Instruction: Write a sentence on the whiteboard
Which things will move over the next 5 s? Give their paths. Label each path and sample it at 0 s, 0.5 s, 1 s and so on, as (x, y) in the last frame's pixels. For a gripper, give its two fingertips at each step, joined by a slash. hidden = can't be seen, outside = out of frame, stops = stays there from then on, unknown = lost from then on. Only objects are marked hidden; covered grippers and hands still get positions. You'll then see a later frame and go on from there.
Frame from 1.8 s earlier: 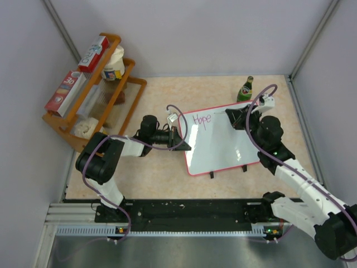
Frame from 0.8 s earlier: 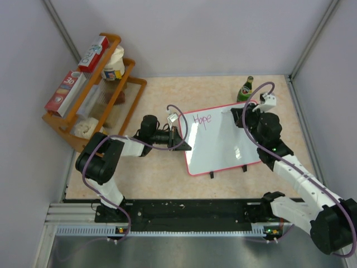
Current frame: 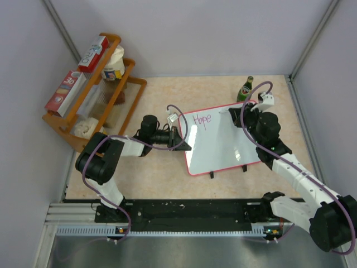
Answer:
marker pen: (231, 110) (231, 116) (230, 122) (228, 116) (228, 115) (230, 115) (232, 114) (235, 113) (236, 114) (235, 117) (235, 118)
robot's right gripper: (231, 108)/(232, 108) (231, 114)/(232, 115) (230, 121)/(231, 121) (228, 118)/(228, 118) (229, 112)/(230, 113) (230, 113)/(231, 113) (233, 112)/(234, 113) (236, 112)/(236, 113) (236, 113)/(237, 113) (235, 115)/(236, 115) (236, 118)/(237, 118)

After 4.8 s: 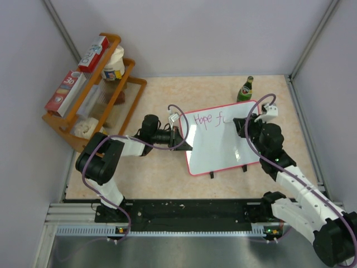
marker pen: (235, 119) (235, 116) (236, 113) (239, 111) (238, 114) (239, 117) (239, 118) (240, 115) (240, 112) (243, 113) (245, 113)
robot's right gripper: (236, 118)/(237, 119) (236, 115)/(237, 115) (236, 111)/(237, 111) (240, 110)/(241, 110) (239, 111)/(239, 111) (240, 118)/(241, 118) (239, 115)/(240, 116) (239, 112)/(240, 112) (241, 111)/(242, 111) (243, 112)/(244, 112) (246, 112)/(247, 112)

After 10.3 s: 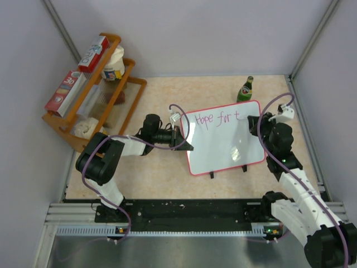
marker pen: (249, 117) (252, 114) (252, 106) (252, 105) (252, 110) (252, 114) (252, 114) (252, 112) (253, 112) stops
robot's right gripper: (251, 116)/(251, 117) (253, 112)/(254, 112) (253, 105)/(254, 105) (252, 103)/(253, 104) (253, 109)/(254, 109) (253, 115)/(254, 115) (252, 114)/(253, 115) (252, 111)/(253, 111) (254, 109)/(255, 109) (254, 111)/(255, 111) (255, 116)/(256, 116)

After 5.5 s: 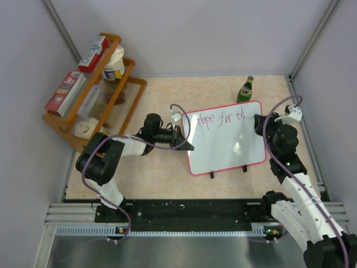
marker pen: (256, 116) (255, 114) (257, 113) (256, 113) (255, 113) (255, 116) (257, 117) (259, 116) (256, 117) (250, 119) (245, 121)
robot's right gripper: (257, 115)/(258, 115) (256, 113)/(257, 114) (258, 112)/(259, 113) (260, 111)/(261, 112) (258, 110)/(258, 111) (256, 114)/(257, 115) (258, 116)/(259, 116) (260, 115)/(261, 115) (260, 115)/(261, 115) (251, 118)/(252, 118) (245, 119)/(246, 119)

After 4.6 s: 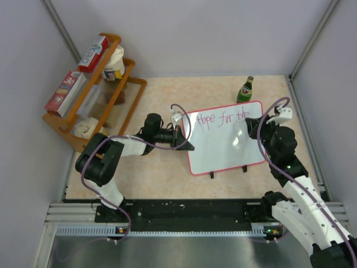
marker pen: (248, 119) (244, 122) (243, 123) (224, 133) (211, 135) (212, 133) (212, 135) (213, 137) (213, 141) stops
robot's right gripper: (248, 118)/(249, 118) (246, 119)/(247, 119) (243, 122)/(244, 122) (223, 132)/(224, 132) (211, 133)/(212, 132) (211, 132)/(212, 131) (211, 134)/(212, 134) (213, 136)/(213, 136) (213, 140)/(214, 139) stops

